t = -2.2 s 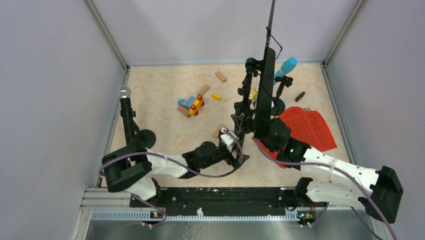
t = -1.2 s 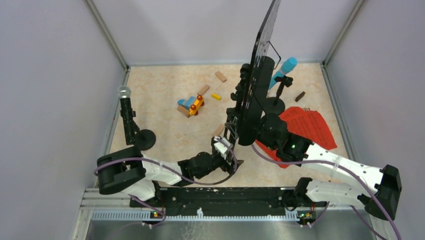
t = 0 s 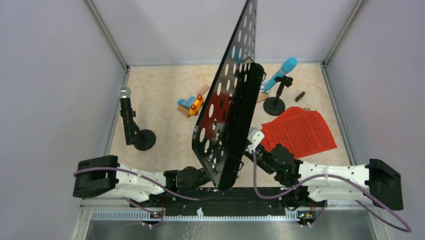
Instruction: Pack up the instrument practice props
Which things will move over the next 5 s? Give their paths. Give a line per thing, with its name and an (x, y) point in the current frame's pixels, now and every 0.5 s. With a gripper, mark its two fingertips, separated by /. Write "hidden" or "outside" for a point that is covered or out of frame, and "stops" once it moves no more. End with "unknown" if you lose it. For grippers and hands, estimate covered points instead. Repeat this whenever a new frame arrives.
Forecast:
black perforated music stand: (229, 109) (238, 107) (240, 109) (231, 85) (195, 66) (160, 76) (161, 94) (161, 107) (163, 107) stops
robot's left gripper: (227, 159)/(238, 176) (221, 153)/(235, 167) (223, 138)/(239, 150) (234, 138)/(245, 147) (223, 140)/(232, 144) (203, 148)/(211, 146) (188, 150)/(197, 145) (188, 149)/(202, 143) (187, 148)/(203, 144) (181, 129)/(198, 126) (180, 119)/(194, 123)
robot's right gripper: (221, 135)/(228, 127) (226, 133)/(233, 125) (225, 133)/(233, 126) (224, 129)/(232, 122) (206, 117)/(215, 112) (181, 123)/(189, 118) (174, 126)/(181, 121) (174, 89)/(174, 89) (178, 106)/(181, 102) (187, 115)/(199, 107) (193, 149)/(204, 140)

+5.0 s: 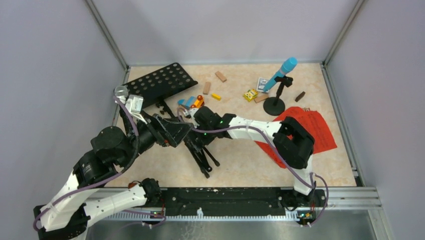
robot's left gripper: (180, 119)/(194, 123) (183, 122)/(197, 126) (181, 122)/(195, 126) (183, 122)/(196, 126) (183, 122)/(197, 126) (183, 122)/(198, 126) (188, 118)/(204, 124) (203, 132)/(221, 135) (206, 134)/(223, 139) (194, 131)/(212, 132) (189, 129)/(207, 132)
robot's right gripper: (193, 150)/(204, 140) (195, 148)/(208, 139) (185, 143)/(198, 134) (192, 150)/(202, 142) (197, 142)/(198, 141) (186, 134)/(196, 127) (215, 121)/(230, 117) (246, 130)/(263, 126) (267, 129)/(284, 127) (271, 121)/(286, 124) (269, 109)/(283, 109)

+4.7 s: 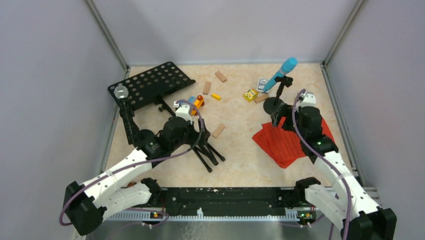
blue toy microphone: (281, 74) (281, 74) (281, 74) (281, 73) (281, 67) (262, 78) (235, 118) (235, 128) (233, 133) stops
black round-base microphone stand: (277, 98) (277, 98) (277, 98) (276, 98) (273, 93) (260, 103) (240, 141) (239, 148) stops
robot's left gripper: (192, 131)/(209, 133) (189, 130)/(207, 133) (188, 132)/(205, 136) (186, 133)/(204, 136) (185, 132)/(203, 135) (179, 129)/(197, 133) (176, 123)/(194, 129) (182, 126)/(199, 134) (195, 129)/(209, 142) (214, 122)/(222, 142) (227, 123)/(234, 142)
robot's right gripper: (273, 115)/(288, 117) (270, 106)/(284, 105) (275, 100)/(288, 101) (275, 88)/(281, 88) (275, 83)/(278, 83) (248, 87)/(252, 85) (234, 134)/(236, 132) (232, 139)/(239, 133) (239, 145)/(249, 136) (239, 152)/(247, 138) (240, 157)/(247, 143)

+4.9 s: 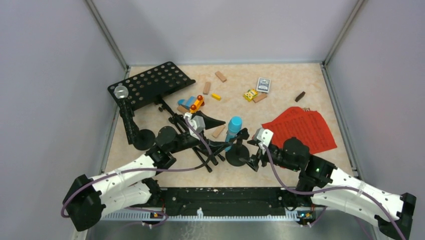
blue toy microphone: (233, 133) (233, 133) (233, 131) (233, 132) (234, 134) (234, 135) (234, 135) (227, 130) (213, 121) (214, 110) (216, 112)
black round-base microphone stand: (238, 149) (238, 149) (238, 149) (238, 149) (238, 150) (239, 151) (238, 150) (241, 148) (247, 145) (252, 150) (251, 151)
robot's left gripper: (226, 123)/(233, 142) (232, 121)/(238, 137) (234, 124)/(239, 134) (236, 127)/(239, 135) (237, 131)/(239, 139) (237, 131)/(239, 140) (237, 131)/(239, 139) (232, 125)/(235, 133) (212, 112)/(219, 116) (215, 94)/(222, 97) (219, 105)/(224, 108)
robot's right gripper: (240, 157)/(247, 143) (244, 156)/(250, 144) (246, 155)/(251, 146) (245, 159)/(250, 144) (251, 138)/(254, 123) (246, 143)/(244, 126) (243, 143)/(242, 131) (243, 138)/(243, 134) (252, 135)/(254, 130) (258, 141)/(260, 137) (256, 143)/(259, 138)

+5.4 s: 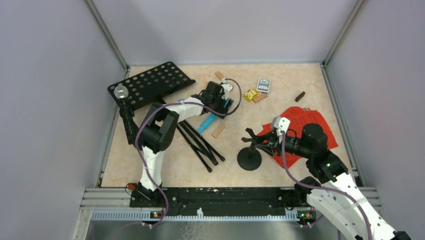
black round-base microphone stand: (250, 152) (250, 154) (250, 154) (250, 152) (249, 135) (244, 89) (238, 69) (237, 74) stops
robot's left gripper: (215, 108)/(226, 114) (214, 102)/(227, 111) (205, 108)/(219, 119) (197, 117)/(211, 129) (194, 117)/(209, 129) (186, 113)/(203, 123) (184, 113)/(201, 121) (183, 115)/(200, 121) (182, 114)/(199, 120) (164, 95)/(184, 97) (149, 99)/(170, 98)
robot's right gripper: (255, 143)/(258, 138) (253, 143)/(258, 127) (249, 141)/(253, 129) (245, 134)/(246, 131) (248, 115)/(249, 114) (239, 70)/(240, 69) (233, 52)/(234, 51) (233, 55)/(234, 55) (231, 54)/(244, 50) (239, 69)/(255, 62) (185, 139)/(189, 122)

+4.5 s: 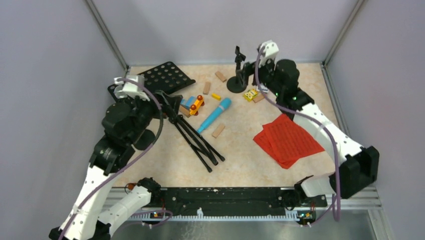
black microphone with silver head: (126, 114) (126, 114) (126, 114) (126, 114) (126, 114) (126, 115) (127, 112) (148, 99) (223, 112) (242, 124) (234, 121)
black round-base microphone stand: (141, 133) (141, 133) (141, 133) (141, 133) (141, 133) (141, 134) (142, 132) (160, 123) (231, 133) (248, 145) (240, 142)
robot's left gripper: (161, 93)/(181, 95) (149, 100)/(170, 99) (147, 106)/(167, 106) (146, 106)/(167, 107) (144, 107)/(165, 109) (143, 108)/(164, 109) (143, 105)/(163, 109) (139, 98)/(155, 114) (160, 102)/(174, 114) (169, 104)/(182, 113) (172, 106)/(185, 114)
robot's right gripper: (236, 72)/(252, 64) (181, 141)/(185, 124) (149, 139)/(152, 125) (135, 133)/(138, 118) (129, 136)/(134, 121) (128, 129)/(129, 126) (127, 129)/(128, 126) (143, 109)/(145, 105) (224, 120)/(227, 117) (241, 140)/(244, 137) (232, 130)/(235, 128)

